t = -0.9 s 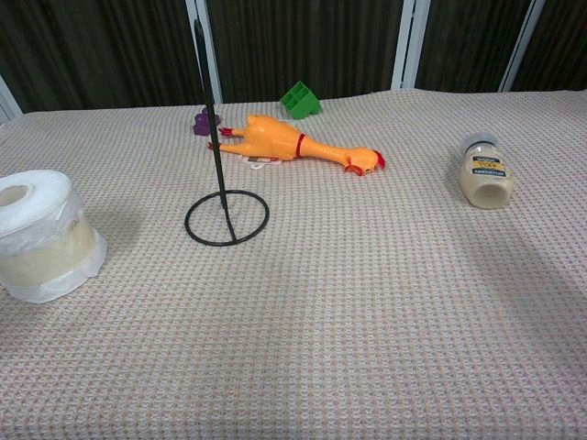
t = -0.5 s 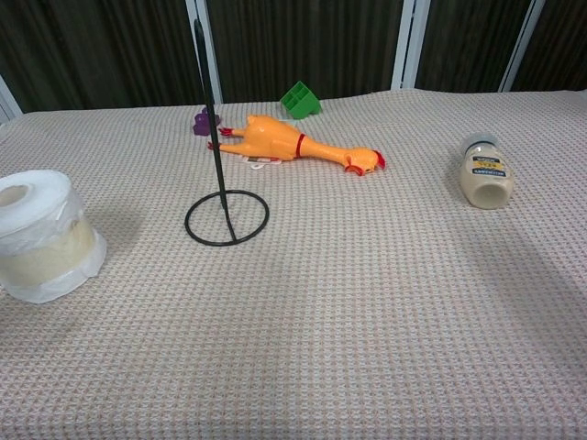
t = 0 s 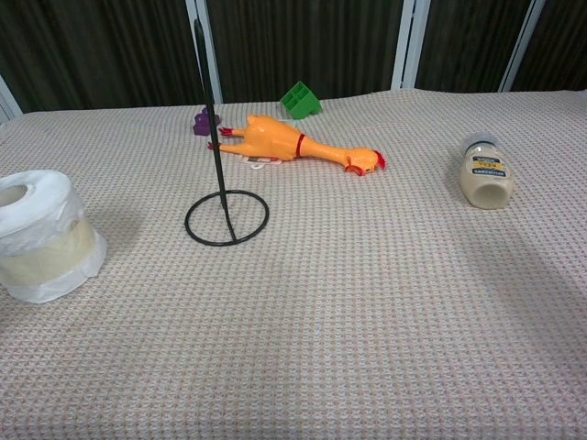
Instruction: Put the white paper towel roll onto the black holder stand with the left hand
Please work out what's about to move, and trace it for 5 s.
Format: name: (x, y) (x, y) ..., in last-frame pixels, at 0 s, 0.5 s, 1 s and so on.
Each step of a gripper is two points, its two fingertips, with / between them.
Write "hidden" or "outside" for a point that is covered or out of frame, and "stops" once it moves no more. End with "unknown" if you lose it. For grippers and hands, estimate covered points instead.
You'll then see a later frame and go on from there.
white paper towel roll: (39, 236) (39, 236) (50, 227) (38, 66) hidden (182, 0) (185, 0) (193, 10) (199, 65) (207, 187) (208, 189)
left gripper: outside (8, 249)/(3, 170) (28, 226)/(26, 174) outside outside outside outside outside (180, 3)/(179, 0) (172, 5)/(169, 0) outside

